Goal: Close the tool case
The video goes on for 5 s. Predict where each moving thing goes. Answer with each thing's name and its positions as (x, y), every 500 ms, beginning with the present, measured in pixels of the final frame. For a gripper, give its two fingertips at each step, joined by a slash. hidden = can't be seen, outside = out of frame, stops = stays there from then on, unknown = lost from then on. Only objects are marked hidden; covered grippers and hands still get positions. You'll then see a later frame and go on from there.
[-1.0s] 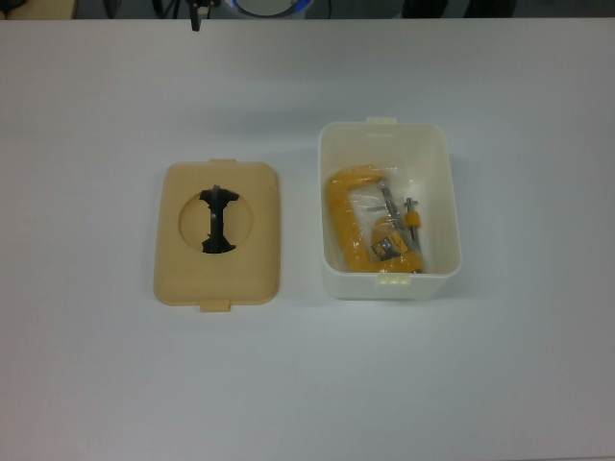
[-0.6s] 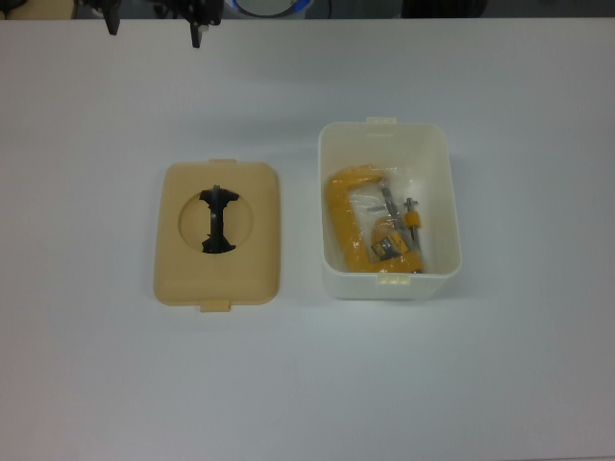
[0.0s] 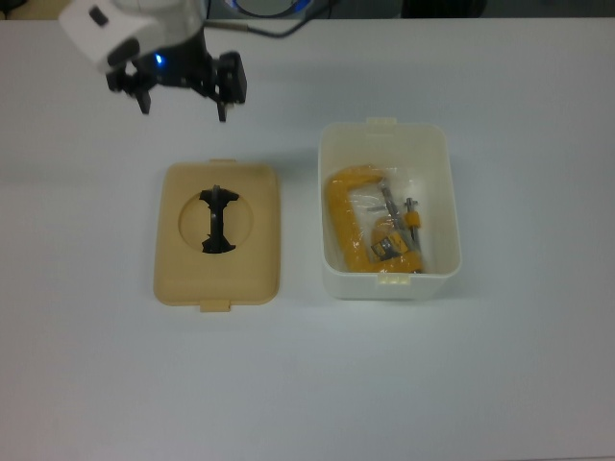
tan lid with black handle: (217, 233) (217, 233) (217, 233) (217, 233) (217, 233) (223, 235) (210, 240) (185, 223) (195, 196) (247, 190) (304, 182)
gripper: (151, 110)/(220, 118) (159, 172)/(224, 179) (181, 191)/(242, 197) (183, 195)/(241, 202) (206, 207)/(243, 211) (224, 211)/(231, 212) (211, 213)/(217, 213) (186, 188)/(193, 190) (195, 159)/(202, 161) (244, 152)/(251, 153) (303, 148)/(310, 148)

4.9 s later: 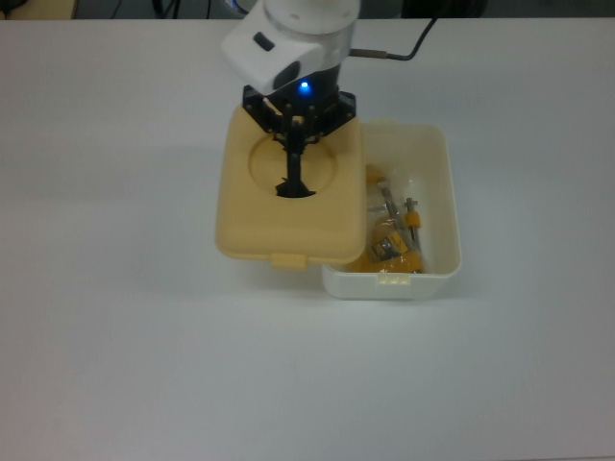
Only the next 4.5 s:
tan lid with black handle: (292, 183) (349, 177) (377, 179) (386, 186) stops
gripper: (290, 149)/(297, 149) (344, 144)/(352, 144) (375, 147)/(383, 148) (380, 151)/(398, 152) (364, 146)/(420, 150) (347, 143)/(415, 149) (298, 115)/(366, 123) (229, 80)/(299, 91) (168, 67)/(240, 82) (144, 66)/(216, 82)

